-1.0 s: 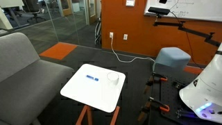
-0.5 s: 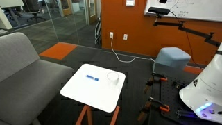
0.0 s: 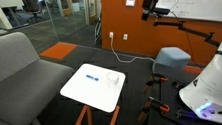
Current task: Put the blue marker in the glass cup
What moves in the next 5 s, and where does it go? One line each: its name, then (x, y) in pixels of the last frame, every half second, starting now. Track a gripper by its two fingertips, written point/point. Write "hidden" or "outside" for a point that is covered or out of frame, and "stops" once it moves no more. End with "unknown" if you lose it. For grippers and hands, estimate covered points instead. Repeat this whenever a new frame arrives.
blue marker: (92, 78) (92, 78) (92, 78) (92, 78) (92, 78) (92, 78) (93, 78) (94, 78) (99, 74) (106, 67) (111, 66)
gripper: (150, 12)/(144, 19) (113, 41)/(106, 48) (95, 55)/(87, 62) (95, 64)/(88, 71) (95, 68)/(88, 75) (94, 72)/(88, 78) (92, 74)/(87, 79) (91, 76)/(89, 77) (97, 73)/(96, 75) (104, 67)/(103, 69) (109, 67)/(108, 69)

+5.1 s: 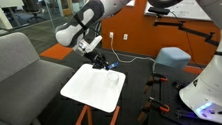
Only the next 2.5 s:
blue marker: (112, 66) (117, 70) (117, 74) (113, 79) stops
gripper: (109, 68)/(108, 70) (115, 72)/(114, 74) (117, 73)/(115, 77) (112, 65)/(108, 74) (105, 56)/(99, 65) (103, 55)/(97, 64)

